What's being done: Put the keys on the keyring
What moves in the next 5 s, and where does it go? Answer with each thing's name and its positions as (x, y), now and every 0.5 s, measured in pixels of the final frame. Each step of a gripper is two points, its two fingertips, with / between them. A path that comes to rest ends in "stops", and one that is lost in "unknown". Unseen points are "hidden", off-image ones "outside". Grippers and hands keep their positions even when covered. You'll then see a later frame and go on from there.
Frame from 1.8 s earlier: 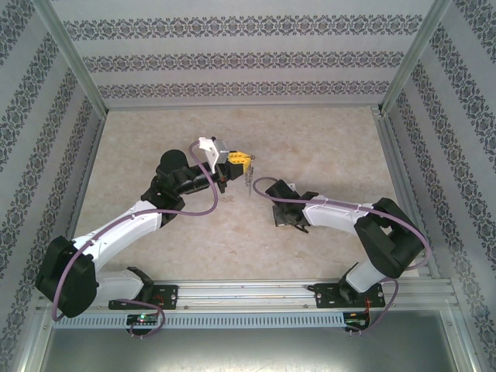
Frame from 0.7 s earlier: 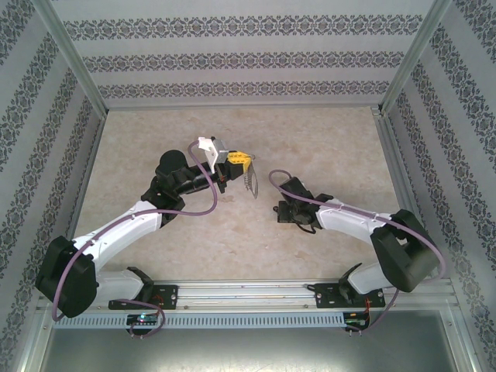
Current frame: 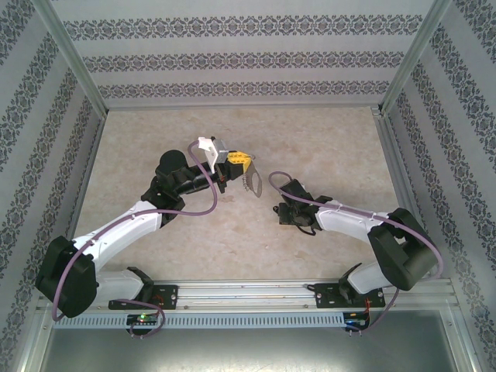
metal keyring holder with rings: (253, 177) (253, 178) (252, 178) (250, 177) (259, 182) (267, 185) (272, 190) stops
black-headed key: (277, 210) (277, 210) (276, 209) (288, 200) (292, 187) (286, 183) (281, 180) (277, 181) stops
robot's left gripper: (250, 159)/(250, 159) (250, 159)/(250, 159) (250, 158)/(250, 158) (250, 159)/(250, 159) (260, 165)/(260, 165) (270, 170)/(270, 170) (274, 172)/(274, 172) stops
robot's right gripper: (285, 214)/(288, 214) (285, 214)/(286, 214) (284, 214)/(286, 214) (293, 196)/(293, 196) (302, 177)/(302, 177) (293, 176)/(294, 176) (282, 171)/(282, 171) (278, 171)/(278, 171) (283, 174)/(283, 174) (280, 176)/(280, 176) (279, 175)/(279, 175)

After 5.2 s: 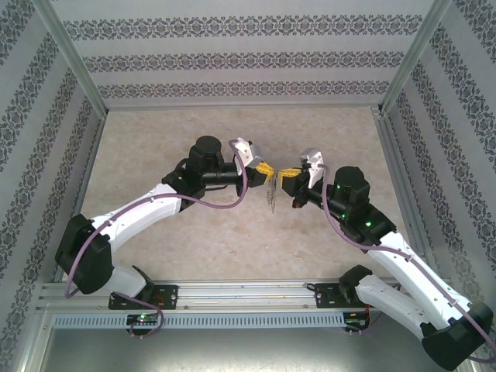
metal keyring holder with rings: (272, 191) (273, 191) (273, 190) (272, 189) (272, 190) (273, 190) (274, 191) (274, 189) (274, 191) (276, 188) (267, 169)
black-headed key: (276, 181) (276, 181) (277, 180) (276, 179) (277, 178) (278, 179) (279, 179) (281, 180) (280, 183) (278, 182) (270, 163)
robot's left gripper: (273, 173)/(273, 173) (273, 173)/(273, 173) (274, 174)/(274, 174) (274, 174)/(274, 174) (274, 174)/(274, 174) (275, 174)/(275, 174) (276, 173)/(276, 173) (276, 172)/(276, 172) (276, 172)/(276, 172) (277, 170)/(277, 170) (268, 153)/(268, 153)
robot's right gripper: (279, 174)/(279, 174) (278, 174)/(278, 174) (279, 174)/(279, 173) (279, 172)/(279, 171) (280, 170)/(280, 170) (284, 170)/(284, 170) (282, 171)/(282, 171) (284, 171)/(284, 170) (283, 174)/(283, 173) (295, 171)/(304, 165) (293, 159)/(303, 155)

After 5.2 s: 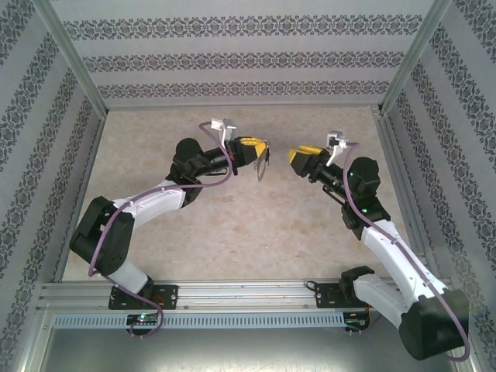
robot's right gripper: (290, 151)/(299, 149) (272, 144)/(279, 141) (268, 146)/(271, 145) (268, 147)/(268, 146) (274, 148)/(278, 146) (274, 141)/(280, 138) (265, 139)/(269, 136) (266, 138)/(270, 135) (268, 137)/(272, 135) (267, 138)/(269, 137) (267, 136)/(268, 136)

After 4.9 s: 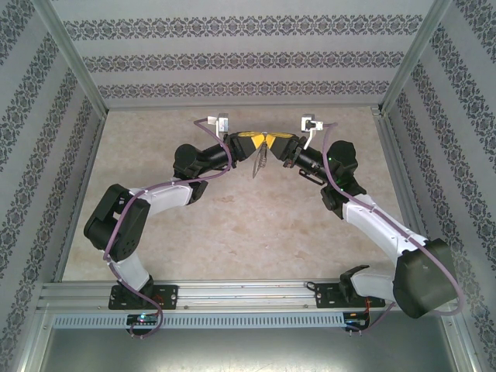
robot's left gripper: (262, 136)/(262, 136) (263, 136)/(263, 136) (260, 134)/(260, 136) (246, 127)/(249, 131) (250, 130)/(254, 134) (254, 136)/(257, 140) (258, 135)/(260, 138) (260, 133)/(261, 135) (263, 136)/(263, 138) (264, 139)/(264, 140) (263, 142)/(264, 142)
robot's right gripper: (267, 137)/(269, 136) (266, 135)/(267, 135) (268, 135)/(269, 135) (278, 133)/(278, 133) (269, 135)/(269, 135) (266, 137)/(266, 137) stops

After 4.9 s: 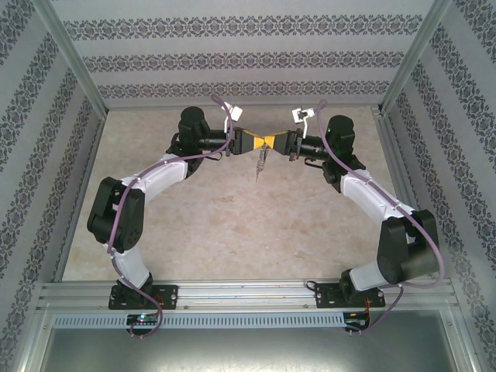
robot's right gripper: (266, 139)/(266, 139) (279, 144)/(283, 141) (276, 157)/(284, 154) (271, 157)/(280, 154) (270, 155)/(270, 155) (263, 156)/(263, 156) (257, 158)/(260, 157) (282, 154)/(288, 151) (280, 130)/(285, 129) (274, 127)/(277, 127) (271, 129)/(273, 128)

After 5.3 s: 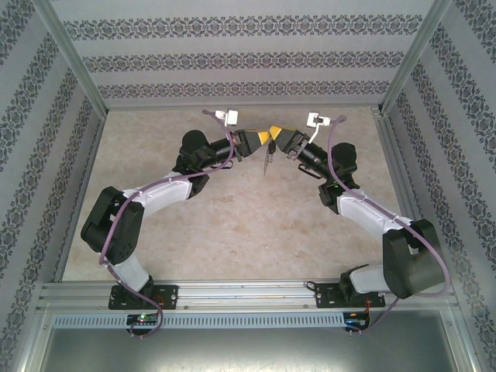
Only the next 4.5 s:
robot's left gripper: (268, 134)/(268, 134) (268, 134)/(268, 134) (267, 134)/(268, 134) (251, 127)/(262, 138) (219, 122)/(242, 129) (210, 107)/(235, 113) (231, 107)/(247, 111) (243, 126)/(253, 127) (253, 131)/(261, 133) (257, 135)/(262, 136)
robot's right gripper: (271, 128)/(273, 128) (271, 130)/(272, 130) (271, 132)/(271, 132) (276, 134)/(276, 134) (271, 133)/(271, 133) (266, 129)/(266, 129) (272, 125)/(272, 125) (270, 131)/(270, 131) (267, 136)/(267, 136) (266, 137)/(266, 137)

